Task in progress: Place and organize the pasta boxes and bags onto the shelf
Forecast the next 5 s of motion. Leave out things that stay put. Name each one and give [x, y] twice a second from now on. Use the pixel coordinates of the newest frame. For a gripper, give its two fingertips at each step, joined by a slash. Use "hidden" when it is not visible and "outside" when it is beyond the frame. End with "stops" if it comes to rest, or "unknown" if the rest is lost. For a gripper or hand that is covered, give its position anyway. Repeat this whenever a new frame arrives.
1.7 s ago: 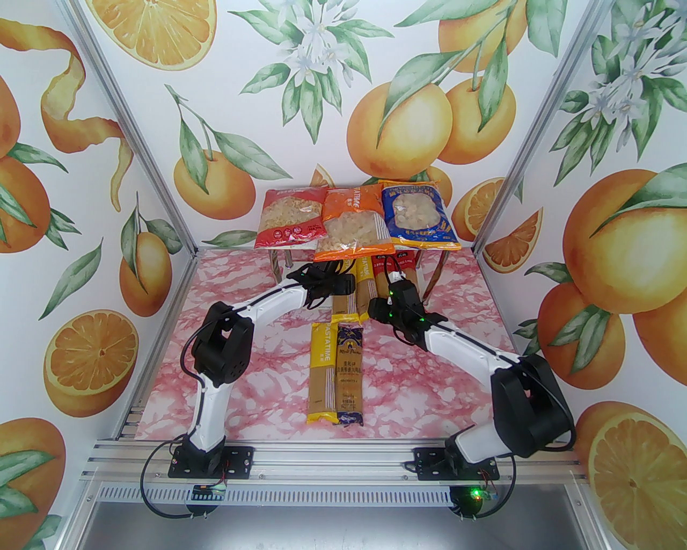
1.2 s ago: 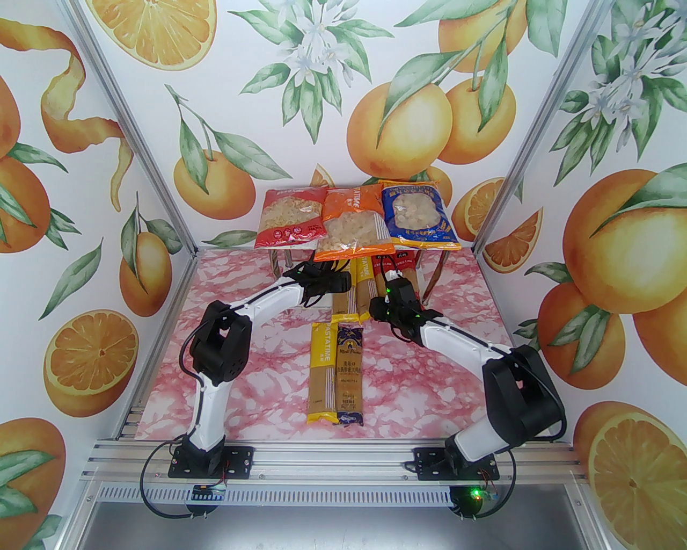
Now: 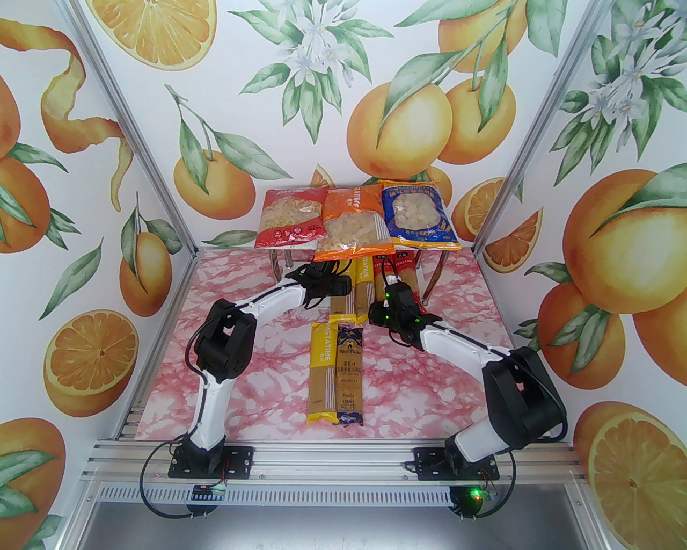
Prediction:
yellow spaghetti pack: [323, 372] [323, 372] [323, 372] [323, 372] [323, 372] [323, 372] [322, 372] [312, 373] [290, 362] [298, 327] [315, 299]
left gripper: [339, 284]/[349, 284] [332, 310]/[345, 310] [324, 336]/[342, 336] [317, 362]/[338, 362] [313, 375]/[339, 375] [311, 385]/[338, 385] [314, 384]/[330, 384] [304, 384]/[315, 384] [283, 374]/[294, 374] [291, 339]/[302, 339] [308, 306]/[319, 306]
right gripper: [370, 312]/[379, 312] [380, 318]/[389, 318] [390, 324]/[399, 324] [399, 331]/[409, 331] [399, 333]/[409, 333] [399, 334]/[409, 334] [399, 335]/[409, 335] [399, 335]/[409, 335] [396, 333]/[406, 333] stops

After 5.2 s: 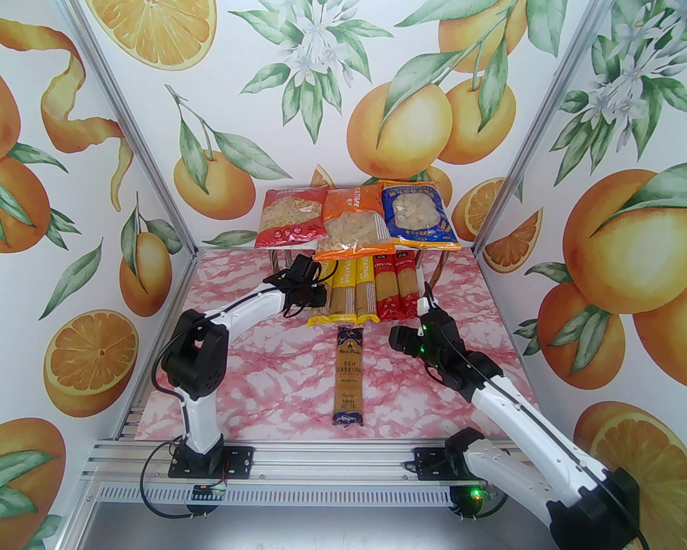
left gripper: [315, 294]/[325, 294] [317, 291]/[327, 291] [311, 288]/[336, 288] [312, 289]/[339, 289] [316, 290]/[338, 290] [322, 294]/[335, 294] [332, 298]/[342, 298] [339, 311]/[349, 311] [311, 340]/[320, 340] [280, 346]/[290, 345] [271, 347]/[282, 346]
right gripper: [392, 332]/[401, 332] [393, 332]/[403, 332] [395, 331]/[405, 331] [395, 332]/[405, 332] [395, 332]/[405, 332] [394, 334]/[404, 334] [391, 339]/[401, 339] [381, 356]/[390, 356] [353, 381]/[369, 381] [331, 388]/[362, 388] [329, 387]/[363, 387]

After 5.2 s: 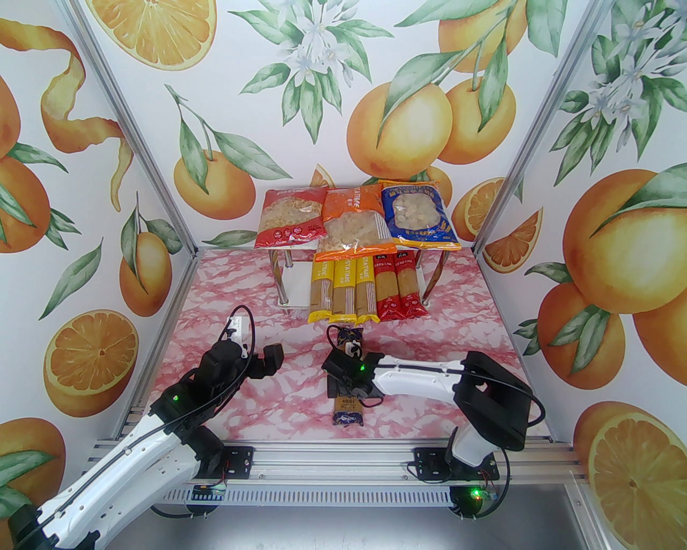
dark blue spaghetti pack: [349, 374] [350, 374] [355, 385] [350, 378] [332, 346] [314, 314] [305, 299] [300, 296] [296, 292] [296, 287] [298, 283]
left gripper: [269, 348]/[280, 347] [269, 348]/[280, 347] [271, 335]/[281, 334] [268, 326]/[279, 325] [258, 323]/[269, 322] [249, 320]/[259, 318] [244, 320]/[254, 318] stops
right gripper: [331, 387]/[364, 387] [342, 388]/[357, 387] [351, 398]/[365, 395] [349, 392]/[363, 388] [330, 359]/[343, 357] [310, 326]/[324, 325] [300, 311]/[312, 311] [294, 309]/[307, 309] [289, 307]/[302, 307] [288, 303]/[302, 303] [290, 298]/[304, 298]

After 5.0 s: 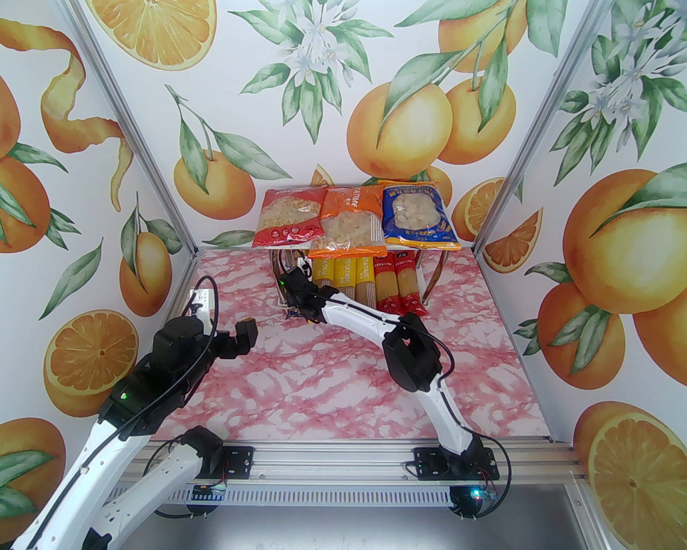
orange pasta bag: [350, 222] [350, 222] [350, 222] [350, 222] [352, 223] [365, 229] [375, 238] [373, 242] stops
left gripper: [242, 321]/[252, 320] [246, 327]/[256, 326] [248, 331]/[259, 330] [249, 332]/[259, 330] [250, 332]/[260, 331] [253, 333]/[264, 332] [257, 332]/[268, 331] stops
right gripper: [290, 298]/[304, 298] [290, 296]/[305, 296] [289, 295]/[307, 295] [288, 293]/[308, 293] [294, 297]/[314, 297] [323, 327]/[338, 326] [336, 345]/[347, 342] [331, 345]/[340, 339] [336, 377]/[345, 369] [351, 346]/[365, 339] [365, 314]/[386, 308]

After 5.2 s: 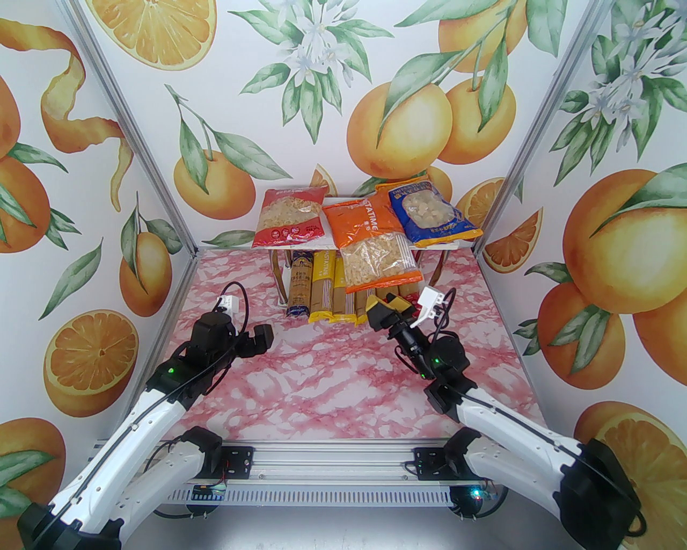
orange pasta bag: [371, 243] [370, 242] [369, 242] [366, 241] [361, 238] [356, 236] [356, 235] [358, 227] [360, 220] [357, 221] [354, 218]
right gripper: [371, 301]/[394, 295] [372, 291]/[396, 292] [372, 281]/[399, 288] [369, 272]/[394, 281] [362, 265]/[377, 271] [355, 259]/[363, 261] [354, 255]/[362, 256] [357, 237]/[365, 239] [356, 222]/[364, 224] [352, 228]/[360, 229] [347, 227]/[355, 227]

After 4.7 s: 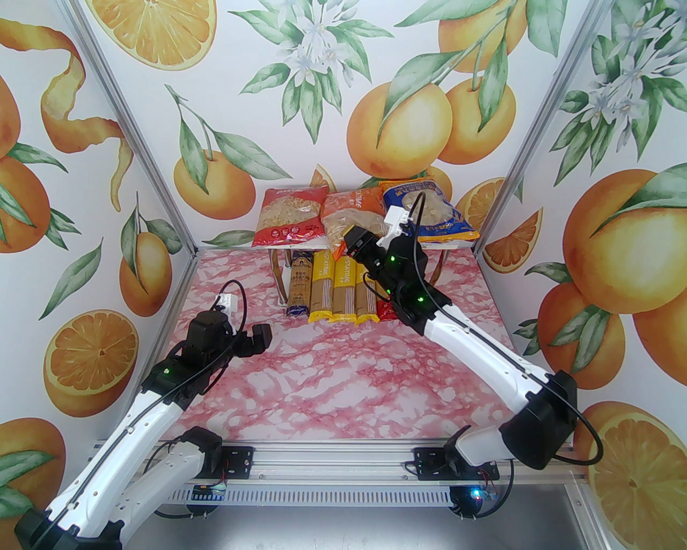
left gripper: [257, 327]/[267, 325] [255, 328]/[266, 327] [254, 327]/[265, 326] [254, 327]/[264, 326] [253, 323]/[263, 322] [258, 309]/[269, 308] [262, 302]/[273, 301] [264, 301]/[275, 300] [264, 301]/[275, 300] [263, 301]/[274, 300] [249, 299]/[259, 298]
right gripper: [350, 229]/[359, 229] [345, 226]/[353, 226] [346, 235]/[358, 234] [357, 257]/[373, 256] [402, 261]/[418, 259] [392, 228]/[405, 226] [361, 213]/[372, 211] [347, 219]/[357, 217] [347, 219]/[358, 217] [352, 215]/[363, 213] [399, 251]/[410, 249]

